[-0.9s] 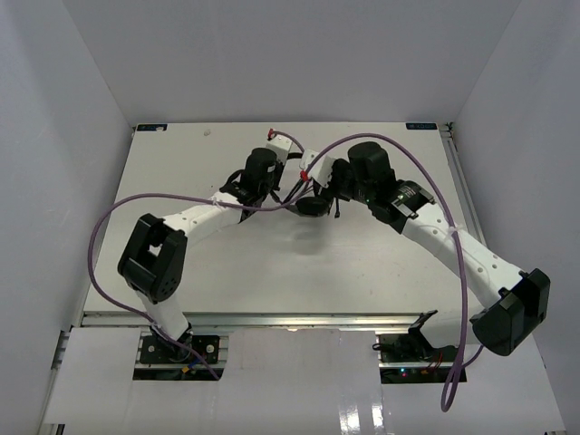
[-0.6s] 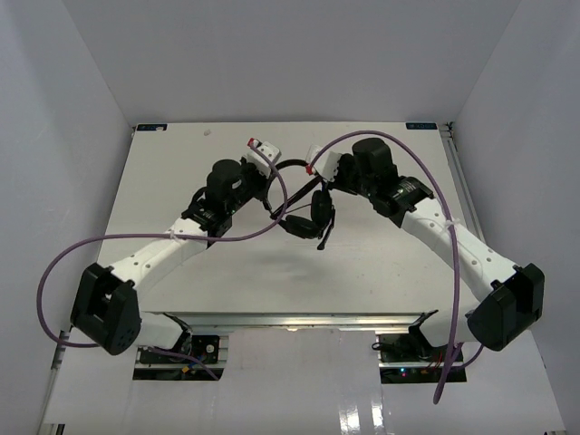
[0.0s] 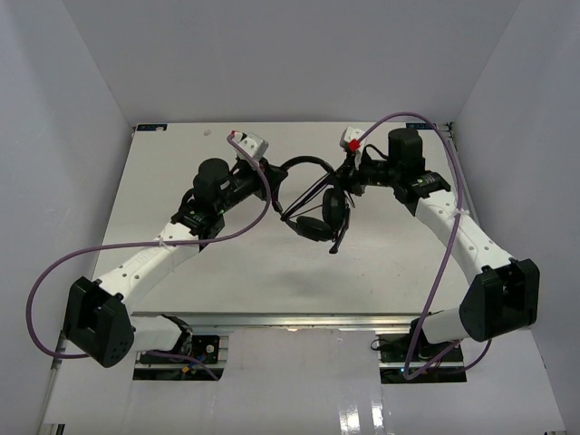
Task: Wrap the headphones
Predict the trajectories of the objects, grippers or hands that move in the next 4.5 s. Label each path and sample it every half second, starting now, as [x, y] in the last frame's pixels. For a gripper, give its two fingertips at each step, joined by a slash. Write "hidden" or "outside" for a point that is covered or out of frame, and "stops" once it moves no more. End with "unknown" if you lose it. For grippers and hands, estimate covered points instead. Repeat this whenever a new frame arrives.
black headphones with cable: [313, 201] [317, 188] [311, 163] [300, 176] [296, 179] [296, 182] stops
robot's left gripper: [286, 171]/[289, 172] [292, 164]/[294, 164] [279, 155]/[281, 154] [265, 190]/[267, 189] [265, 203]/[267, 202] [265, 199]/[267, 196] [247, 200]/[271, 188] [244, 184]/[271, 195] [231, 217]/[257, 234] [225, 216]/[253, 230]
robot's right gripper: [326, 180]/[327, 179] [317, 202]/[318, 200] [315, 202]/[315, 202] [296, 217]/[296, 217] [293, 220]/[293, 220] [298, 220]/[299, 223] [319, 211]/[327, 208] [374, 187]/[402, 176] [409, 200]/[441, 199] [406, 220]/[436, 221]

